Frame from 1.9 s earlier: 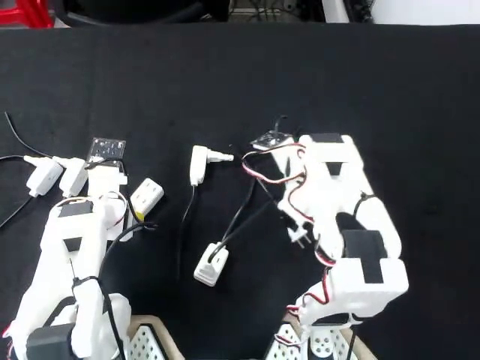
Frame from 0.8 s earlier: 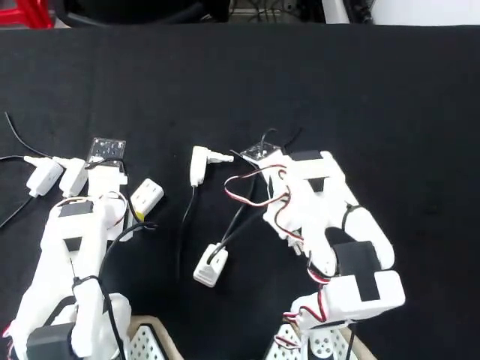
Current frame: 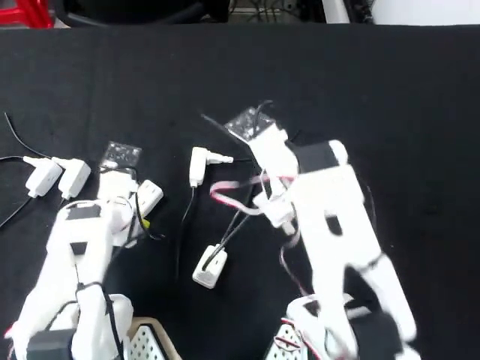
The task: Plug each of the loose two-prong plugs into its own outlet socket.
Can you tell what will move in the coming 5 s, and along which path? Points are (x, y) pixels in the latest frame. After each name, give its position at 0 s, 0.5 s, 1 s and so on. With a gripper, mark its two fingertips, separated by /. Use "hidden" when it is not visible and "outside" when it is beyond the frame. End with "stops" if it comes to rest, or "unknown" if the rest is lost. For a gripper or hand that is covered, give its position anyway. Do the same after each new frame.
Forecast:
white two-prong plug with black cord: (275, 207) (222, 164) (180, 173) (177, 185) (178, 187) (173, 184) hidden hidden hidden hidden hidden
left gripper: (148, 223)/(127, 211) (175, 228)/(147, 213) (182, 200)/(146, 187) (188, 185)/(144, 178) (171, 174)/(126, 173) (146, 181)/(104, 181) (77, 213)/(39, 218) (62, 228)/(26, 234) (47, 242)/(13, 250) stops
right gripper: (268, 209)/(280, 202) (212, 167)/(225, 159) (165, 171)/(181, 163) (161, 182)/(175, 172) (164, 186)/(175, 175) (160, 185)/(172, 175) (162, 189)/(173, 180) (156, 194)/(166, 185) (150, 200)/(160, 190) (149, 193)/(159, 183) (150, 193)/(160, 183)

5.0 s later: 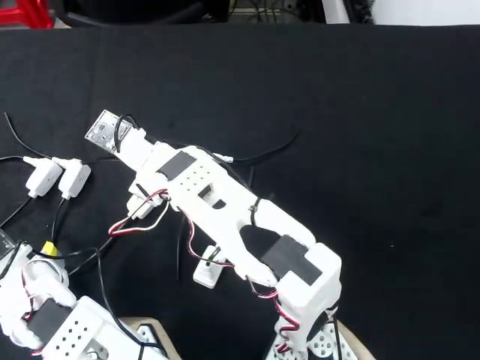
left gripper: (48, 241)/(13, 250) (48, 241)/(13, 250) (55, 241)/(20, 246) (59, 240)/(24, 243) stops
right gripper: (150, 193)/(160, 183) (152, 192)/(161, 182) (156, 189)/(166, 179) (159, 187)/(169, 177) (155, 187)/(171, 174) (155, 194)/(176, 178) (158, 171)/(180, 156) (153, 168)/(175, 155) (155, 172)/(176, 159) (156, 173)/(174, 162) (156, 173)/(169, 165)

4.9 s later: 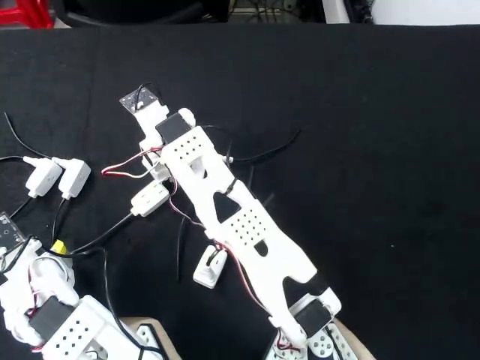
white two-prong plug with black cord: (164, 170) (159, 169) (173, 174) (187, 179) (181, 198) (170, 221) (163, 236) (165, 237) (167, 239) (168, 227) (164, 200)
left gripper: (59, 240)/(24, 243) (59, 240)/(24, 243) (63, 238)/(27, 241) (66, 236)/(30, 238) (98, 221)/(60, 223) (137, 202)/(95, 204) (164, 190)/(120, 192) (172, 190)/(126, 192) (181, 190)/(133, 191) (165, 192)/(117, 193) (117, 202)/(74, 205)
right gripper: (157, 173)/(169, 166) (152, 170)/(165, 163) (166, 177)/(178, 167) (180, 185)/(191, 172) (171, 203)/(182, 189) (157, 224)/(168, 209) (150, 237)/(161, 222) (153, 240)/(165, 225) (156, 243)/(169, 228) (158, 231)/(171, 215) (154, 200)/(167, 190)

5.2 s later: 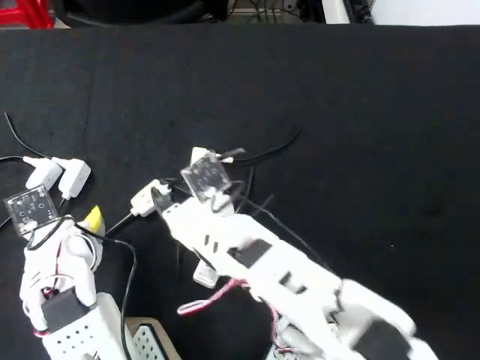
white two-prong plug with black cord: (162, 190) (158, 193) (155, 190) (156, 182) (152, 178) (155, 183) (157, 187) (160, 192) stops
left gripper: (97, 205)/(56, 210) (100, 209)/(59, 211) (100, 208)/(59, 209) (99, 208)/(59, 209) (99, 208)/(59, 209) (99, 208)/(59, 209) (100, 208)/(60, 209) (101, 208)/(60, 209) (103, 206)/(69, 204) (100, 207)/(77, 206) (105, 219)/(88, 218)
right gripper: (152, 188)/(166, 179) (147, 191)/(161, 182) (145, 188)/(159, 179) (145, 181)/(160, 173) (142, 176)/(156, 169) (145, 182)/(162, 173) (148, 188)/(167, 177) (151, 194)/(173, 181) (200, 219)/(220, 206) (243, 215)/(259, 208) (259, 209)/(272, 206)

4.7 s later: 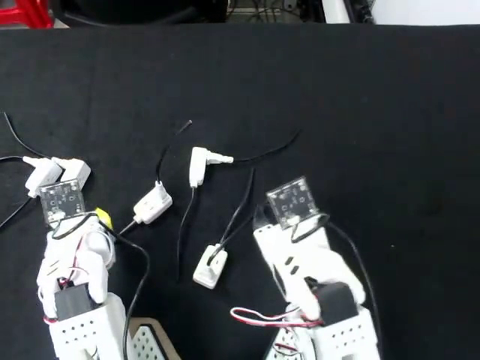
left gripper: (97, 209)/(79, 208) (110, 225)/(95, 224) (120, 238)/(107, 237) stops
right gripper: (259, 205)/(272, 202) (259, 212)/(271, 208) (259, 218)/(271, 213) stops

